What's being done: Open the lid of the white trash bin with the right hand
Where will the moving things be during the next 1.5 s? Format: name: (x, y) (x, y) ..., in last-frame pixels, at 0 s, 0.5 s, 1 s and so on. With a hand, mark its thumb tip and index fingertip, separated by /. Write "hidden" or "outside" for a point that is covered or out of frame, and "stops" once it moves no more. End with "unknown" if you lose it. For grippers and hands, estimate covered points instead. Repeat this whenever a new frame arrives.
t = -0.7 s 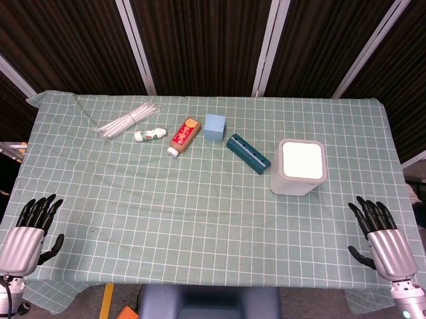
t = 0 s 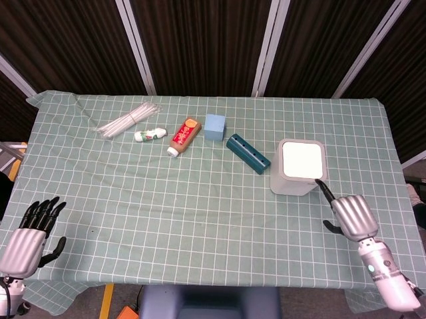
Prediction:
white trash bin lid: (302, 160) (302, 160) (304, 156) (306, 139)
right hand: (324, 221)/(316, 180) (310, 207)/(302, 165) (313, 209)/(306, 166) (329, 209)/(328, 166)

